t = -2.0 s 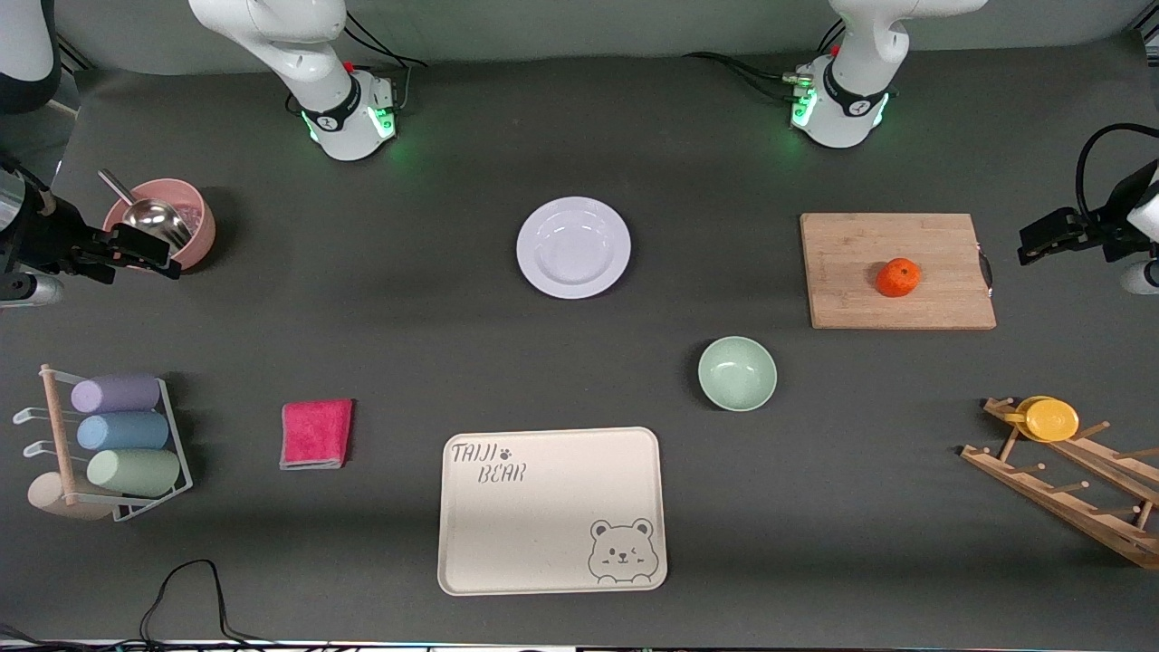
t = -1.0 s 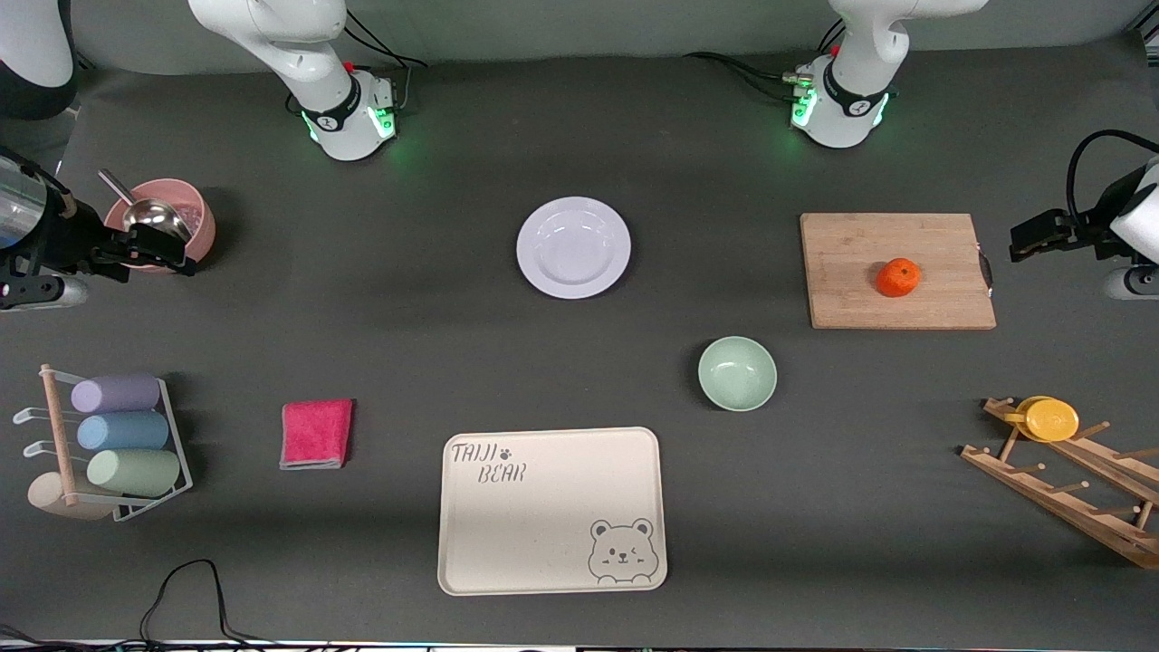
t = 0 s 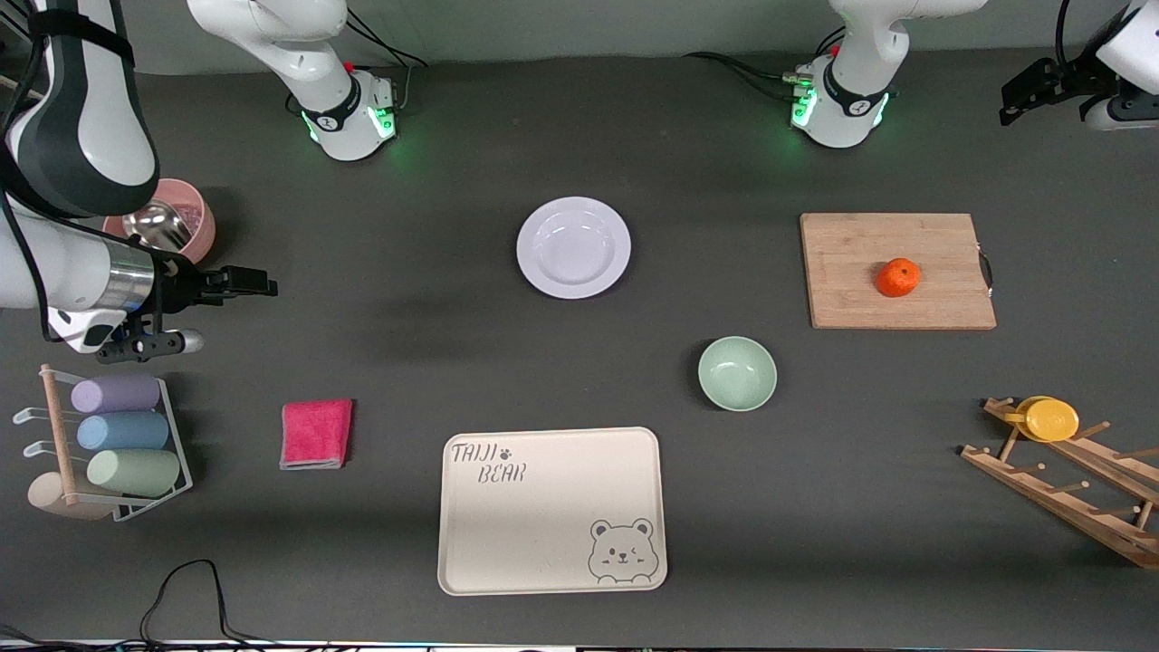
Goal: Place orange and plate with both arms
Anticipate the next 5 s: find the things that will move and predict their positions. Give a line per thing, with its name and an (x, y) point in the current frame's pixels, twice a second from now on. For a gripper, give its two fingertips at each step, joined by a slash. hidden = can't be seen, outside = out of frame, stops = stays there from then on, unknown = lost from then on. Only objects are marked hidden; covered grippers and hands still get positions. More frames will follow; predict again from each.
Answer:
orange: (898, 277) (898, 277) (898, 277) (898, 277) (898, 277) (898, 277) (909, 278) (940, 275) (1022, 236) (1006, 230) (856, 234)
robot's left gripper: (1006, 120)/(1080, 115) (967, 166)/(1033, 164) (922, 214)/(979, 212) (898, 256)/(949, 254) (884, 269)/(932, 267) (881, 270)/(925, 268) (885, 271)/(918, 270) (924, 267)/(962, 265) (1011, 216)/(1062, 213) (1009, 212)/(1063, 210) (826, 220)/(874, 214)
robot's right gripper: (223, 298)/(273, 290) (221, 322)/(271, 315) (197, 335)/(247, 331) (205, 352)/(255, 348) (218, 356)/(265, 352) (212, 349)/(256, 348) (220, 348)/(265, 345) (261, 343)/(306, 336) (260, 343)/(305, 337) (288, 342)/(326, 336) (298, 338)/(335, 332)

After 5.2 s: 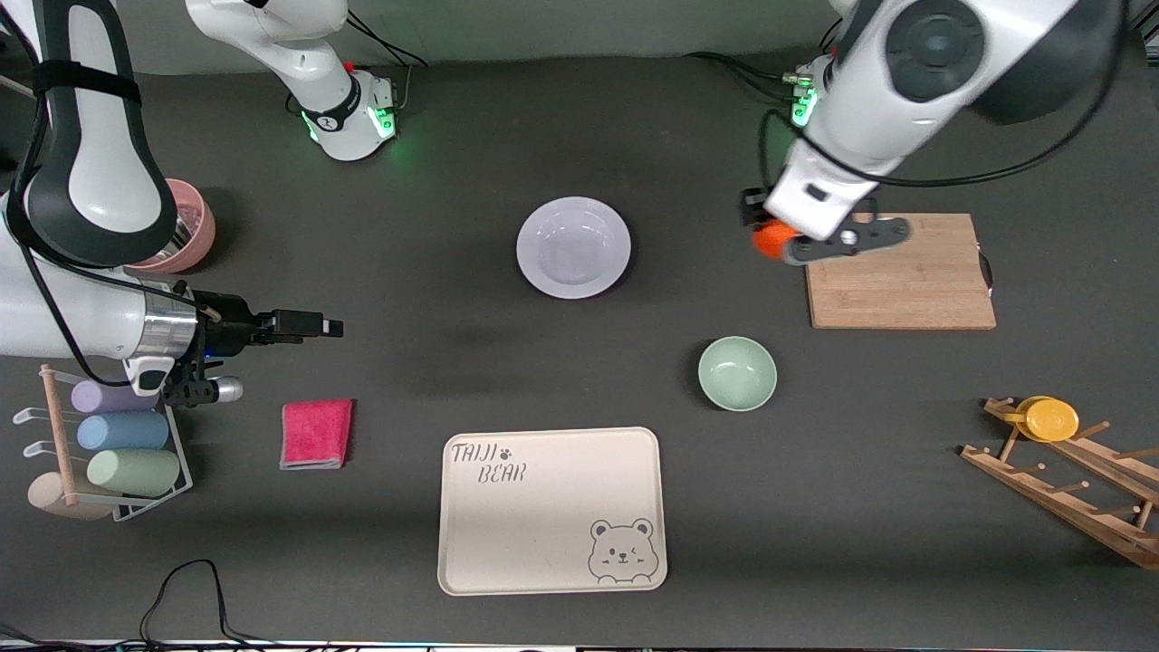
orange: (779, 237) (636, 239) (595, 246) (585, 252) (583, 255) (583, 255) hidden (583, 255) stops
robot's left gripper: (759, 224)/(804, 215) (613, 229)/(651, 216) (566, 243)/(599, 230) (557, 246)/(587, 236) (564, 253)/(594, 242) (557, 258)/(600, 242) (601, 285)/(651, 267) (771, 327)/(836, 312) (933, 300)/(1008, 289) (1036, 274)/(1115, 268) (1028, 276)/(1107, 271)
robot's right gripper: (304, 336)/(341, 330) (291, 338)/(327, 334) (312, 329)/(344, 326) (354, 317)/(387, 313) (374, 307)/(402, 301) (378, 307)/(405, 297) (390, 305)/(413, 293) (414, 300)/(437, 288) (425, 296)/(445, 282) (453, 294)/(473, 278) (474, 290)/(491, 270)

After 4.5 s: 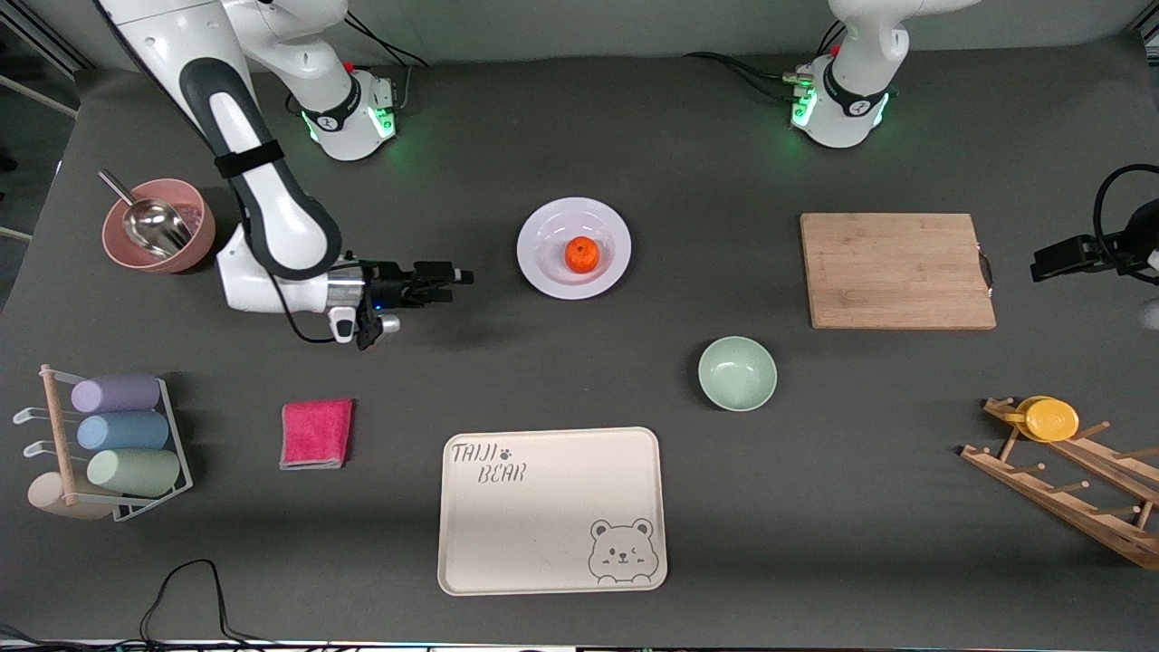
orange: (583, 255) (583, 255) (583, 255) (583, 255) (583, 255) (583, 255) (583, 255) (585, 255) (587, 267) (594, 282) (606, 321)
pale lavender plate: (574, 246) (574, 246) (574, 246) (574, 246) (574, 246) (574, 246) (575, 247) (577, 248) (580, 258) (587, 273) (599, 310)
robot's left gripper: (1036, 274)/(1115, 268) (1028, 276)/(1106, 271) (1026, 276)/(1104, 272) (1023, 276)/(1101, 272) (1026, 276)/(1104, 272) (1034, 267)/(1115, 263) (1003, 259)/(1082, 258) (985, 263)/(1062, 263) (980, 264)/(1057, 265) (976, 272)/(1052, 273) (979, 274)/(1056, 275)
robot's right gripper: (453, 294)/(473, 277) (474, 290)/(491, 270) (484, 286)/(500, 266) (498, 280)/(512, 259) (517, 273)/(533, 253) (526, 270)/(540, 250) (537, 262)/(540, 258) (539, 261)/(540, 259) (540, 268)/(541, 267) (543, 279)/(545, 278) (553, 315)/(554, 313)

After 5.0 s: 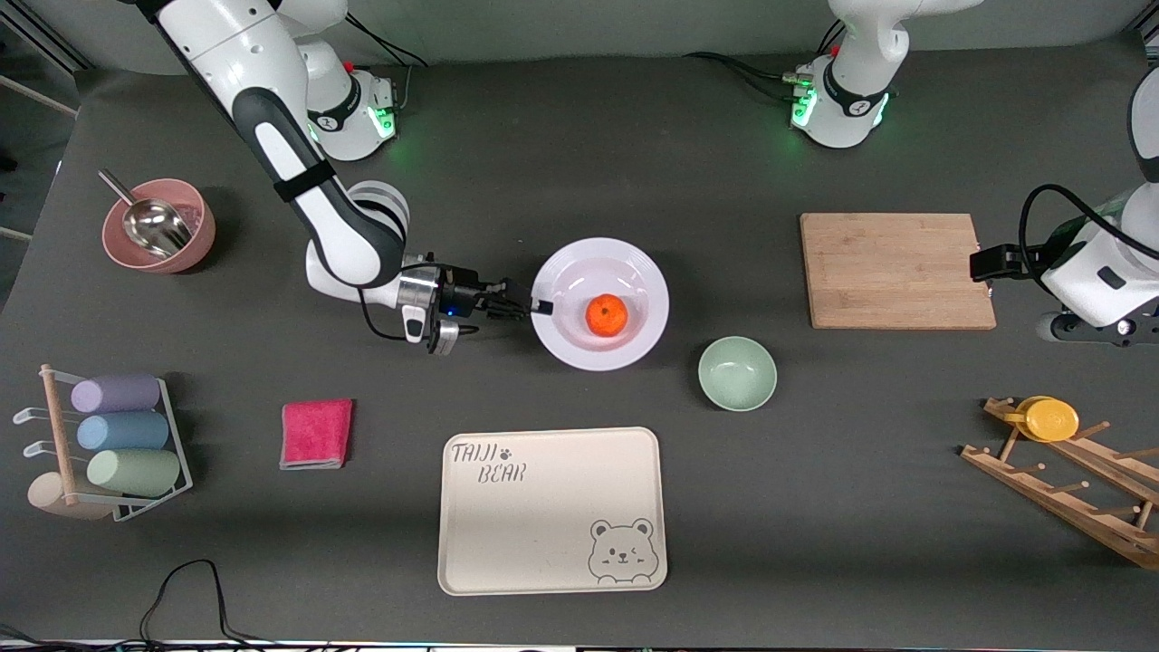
orange: (607, 315) (598, 383) (589, 452) (573, 492) (567, 502) (560, 511) stops
pale lavender plate: (599, 304) (590, 370) (580, 436) (565, 477) (558, 488) (551, 499) stops
robot's left gripper: (979, 274)/(1056, 275) (978, 274)/(1055, 275) (978, 274)/(1055, 275) (978, 275)/(1054, 276) (976, 276)/(1052, 277) (976, 276)/(1052, 277) (976, 276)/(1052, 277) (976, 276)/(1052, 277) (974, 280)/(1050, 281) (981, 264)/(1058, 264) (973, 239)/(1047, 237)
robot's right gripper: (552, 311)/(553, 309) (538, 371)/(540, 370) (529, 443)/(530, 442) (511, 487)/(513, 487) (505, 497)/(507, 497) (503, 500)/(506, 500) (489, 499)/(506, 495) (456, 512)/(491, 496) (428, 502)/(470, 482) (365, 458)/(412, 435) (278, 387)/(332, 365)

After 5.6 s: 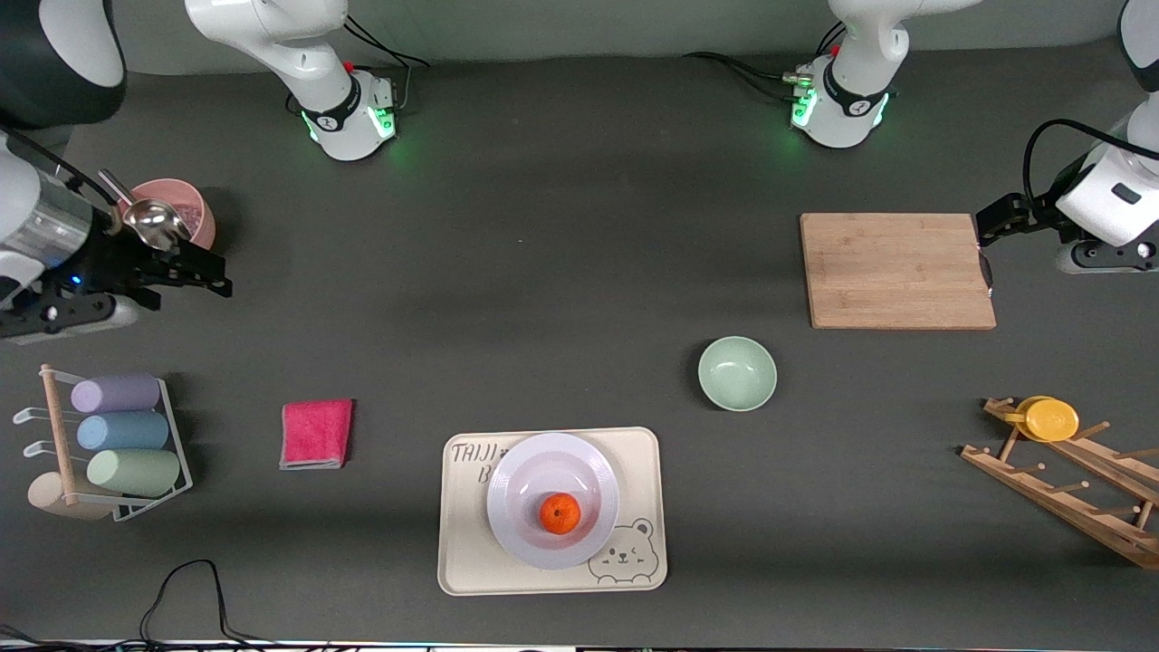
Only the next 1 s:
robot's right gripper: (162, 303)/(227, 291) (163, 267)/(227, 257) (149, 247)/(218, 236)

